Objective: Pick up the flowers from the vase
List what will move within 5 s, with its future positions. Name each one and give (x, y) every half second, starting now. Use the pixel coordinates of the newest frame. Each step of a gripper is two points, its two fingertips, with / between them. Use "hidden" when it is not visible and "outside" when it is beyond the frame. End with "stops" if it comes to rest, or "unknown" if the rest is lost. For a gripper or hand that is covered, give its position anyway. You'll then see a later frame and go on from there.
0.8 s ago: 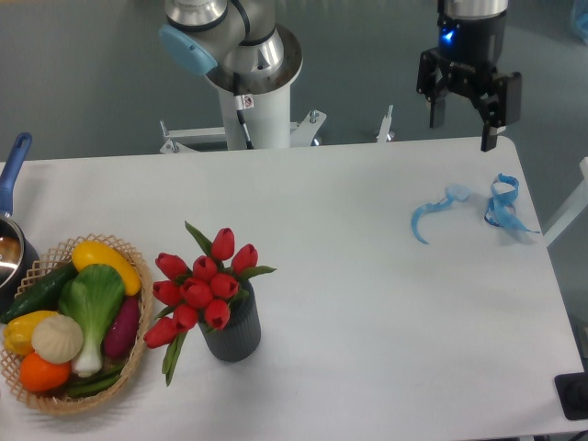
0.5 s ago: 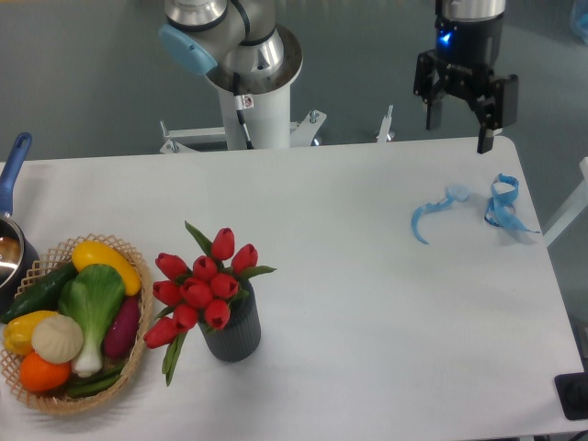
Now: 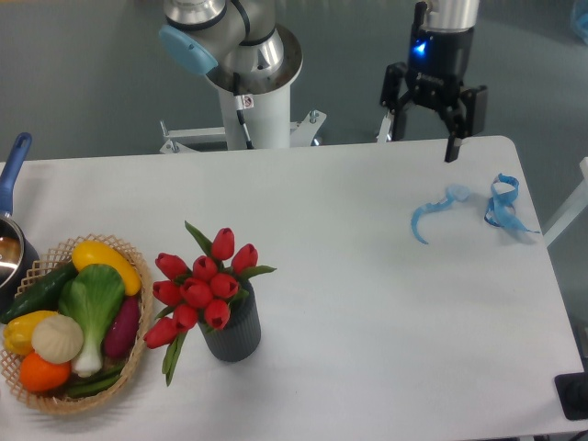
red tulip bouquet: (205, 293) (205, 293) (205, 293) (205, 293) (205, 293) (205, 293) (203, 293) (198, 294) (197, 290) (202, 269) (234, 248)
gripper: (453, 155)/(405, 135) (412, 183)/(358, 164) (334, 253)/(290, 221) (272, 275)/(232, 234) (252, 293)/(212, 250) (255, 305)/(216, 262) (233, 316)/(198, 272) (216, 311)/(196, 286) (214, 305)/(200, 289) (216, 283)/(199, 266) (228, 263)/(207, 245)

